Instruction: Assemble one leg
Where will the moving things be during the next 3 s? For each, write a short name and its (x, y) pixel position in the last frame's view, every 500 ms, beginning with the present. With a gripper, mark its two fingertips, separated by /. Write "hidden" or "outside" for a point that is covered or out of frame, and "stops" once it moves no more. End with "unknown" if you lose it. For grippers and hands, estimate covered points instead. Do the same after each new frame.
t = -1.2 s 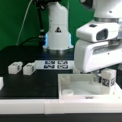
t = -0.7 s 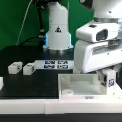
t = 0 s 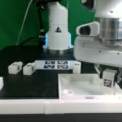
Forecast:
gripper: (104, 79)/(115, 81) (103, 78)/(115, 82) (100, 78)/outside (101, 80)/outside (100, 82)/(114, 76) (103, 80)/(112, 78) (103, 78)/(114, 79)

